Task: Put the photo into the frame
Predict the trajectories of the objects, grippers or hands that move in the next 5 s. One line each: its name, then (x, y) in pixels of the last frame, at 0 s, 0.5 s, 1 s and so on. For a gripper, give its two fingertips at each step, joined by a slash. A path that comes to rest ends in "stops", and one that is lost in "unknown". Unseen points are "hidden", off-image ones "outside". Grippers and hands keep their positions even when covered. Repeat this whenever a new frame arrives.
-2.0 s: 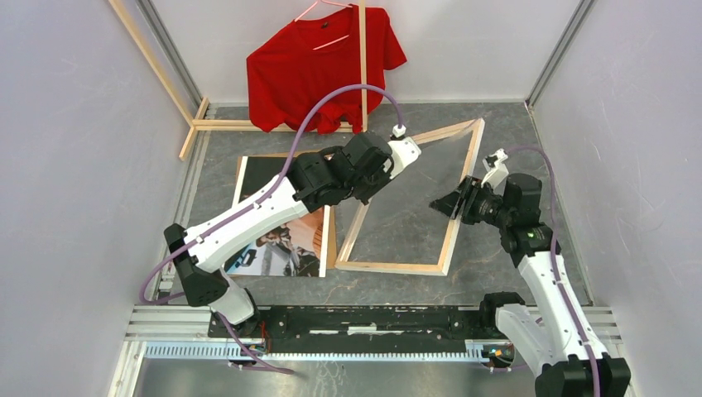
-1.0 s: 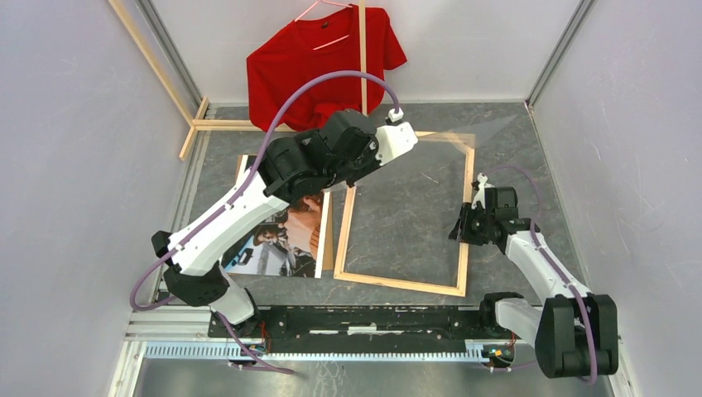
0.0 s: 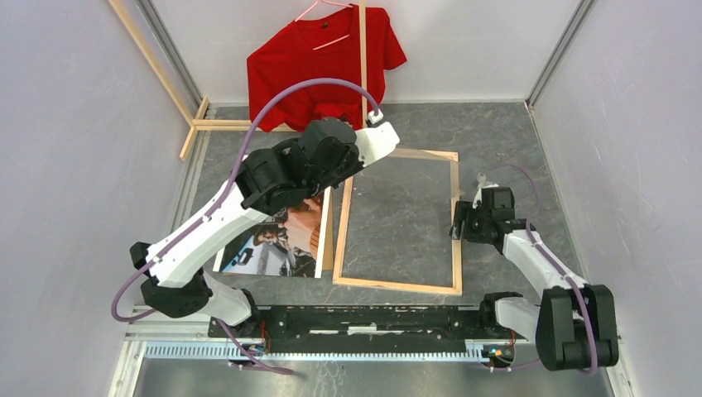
wooden picture frame: (400, 220) (400, 220) (400, 221) (401, 225) (402, 229) (403, 230) (403, 230) (407, 230) (424, 216) (419, 216) (416, 218)
clear plastic sheet: (395, 160) (360, 124) (348, 114) (353, 119) (360, 127) (349, 151) (328, 173) (306, 158) (314, 133) (321, 135) (343, 142)
robot's left gripper: (346, 153)/(346, 153) (301, 112)/(301, 112) (284, 116)/(284, 116) (285, 120)/(285, 120) (283, 120)/(283, 120) (283, 127)/(283, 127) (276, 127)/(276, 127) (239, 118)/(239, 118) (240, 121)/(240, 121) (250, 125)/(250, 125) (282, 130)/(282, 130)
robot's right gripper: (450, 232)/(472, 235) (429, 173)/(453, 177) (388, 144)/(409, 143) (396, 159)/(413, 157) (399, 160)/(416, 158) (397, 192)/(418, 189) (348, 248)/(372, 236) (342, 230)/(364, 222) (375, 219)/(380, 218) (339, 217)/(365, 216) (363, 214)/(385, 212)

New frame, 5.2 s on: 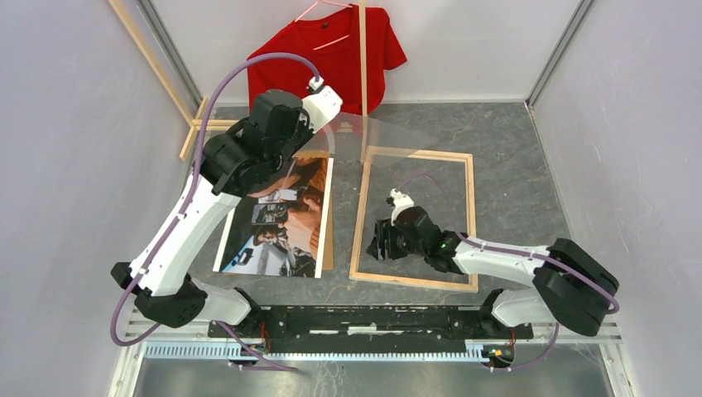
clear plastic sheet: (358, 145) (376, 157) (392, 174) (397, 212) (405, 230) (411, 241) stops
robot's left gripper: (289, 127)/(289, 127) (300, 137)/(300, 137) (343, 186)/(343, 186) (370, 231)/(370, 231) (381, 252)/(381, 252) (389, 269)/(389, 269) (387, 259)/(401, 284) (325, 178)/(344, 198) (311, 167)/(328, 187) (315, 173)/(331, 194) (317, 180)/(331, 202)
robot's right gripper: (368, 249)/(383, 245) (343, 249)/(361, 243) (396, 212)/(418, 210) (420, 209)/(438, 217) (428, 215)/(443, 231) (429, 225)/(445, 243) (434, 239)/(445, 250) (426, 236)/(437, 249) (418, 239)/(428, 253) (428, 235)/(434, 243) (425, 235)/(435, 247)

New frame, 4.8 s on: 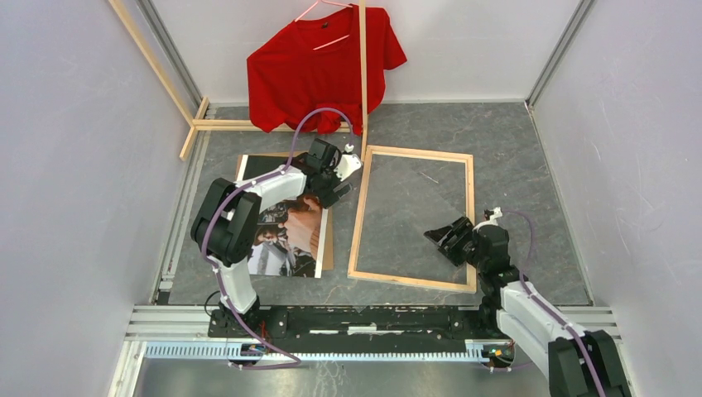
clear plastic sheet: (408, 239) (408, 239) (410, 240) (409, 234) (409, 230) (411, 222) stops
robot's right gripper: (426, 233)/(435, 244) (417, 248)/(425, 257) (428, 236)/(428, 236) (438, 221)/(438, 221) (438, 212)/(438, 212) (431, 227)/(444, 230) (432, 233)/(448, 237) (426, 243)/(445, 248) (425, 250)/(441, 256) (420, 262)/(430, 270) (423, 237)/(431, 245)

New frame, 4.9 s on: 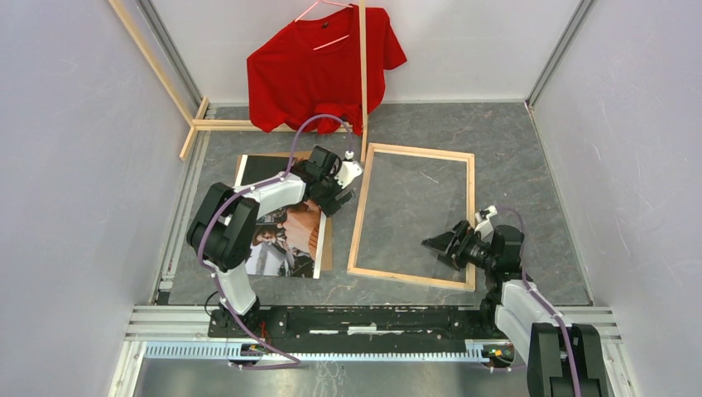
robot's left gripper: (321, 188)/(336, 209) (323, 189)/(338, 211) (329, 184)/(345, 205) (327, 181)/(344, 202) (327, 181)/(343, 202) (329, 185)/(346, 205) stops
robot's right gripper: (422, 243)/(430, 253) (428, 229)/(434, 234) (438, 233)/(438, 233) (448, 223)/(448, 223) (451, 221)/(451, 221) (453, 220)/(453, 220) (455, 219)/(455, 219) (456, 215)/(456, 215) (449, 214)/(449, 214) (445, 211)/(445, 211) (442, 207)/(442, 207)

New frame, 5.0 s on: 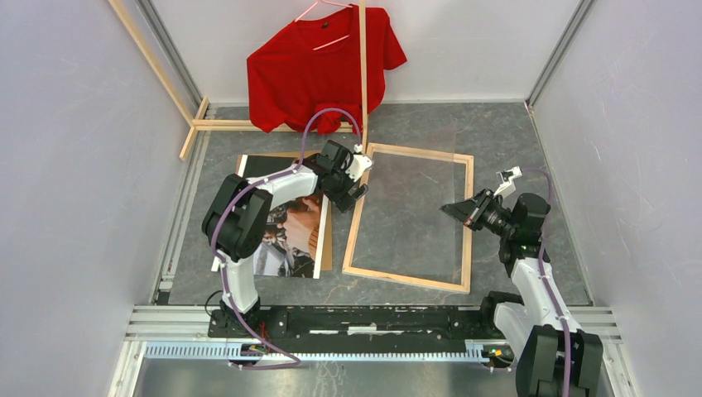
clear plastic sheet: (408, 205) (408, 205) (409, 212) (409, 213) (409, 215) (409, 216) (409, 216) (409, 218) stops
robot's right gripper: (441, 207)/(441, 207) (441, 203)/(441, 203) (443, 212)/(443, 212) (445, 216)/(445, 216) (446, 220)/(446, 220) (445, 212)/(445, 212) (446, 216)/(446, 216) (446, 218)/(446, 218) (448, 219)/(448, 219) stops

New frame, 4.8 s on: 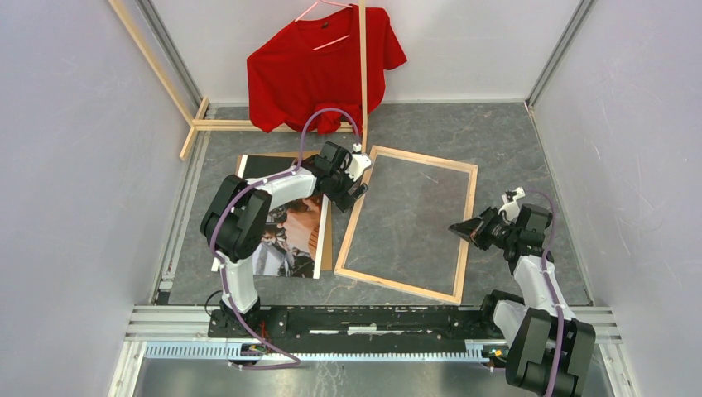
clear plastic sheet: (410, 223) (409, 220) (408, 213) (406, 203) (406, 202) (405, 203) (407, 204) (408, 209) (406, 207) stops
robot's right gripper: (450, 227)/(450, 227) (448, 221)/(448, 221) (445, 208)/(445, 208) (439, 194)/(439, 194) (435, 195)/(435, 195) (437, 206)/(437, 206) (440, 211)/(442, 212) (446, 210)/(447, 211) (440, 206)/(440, 206) stops

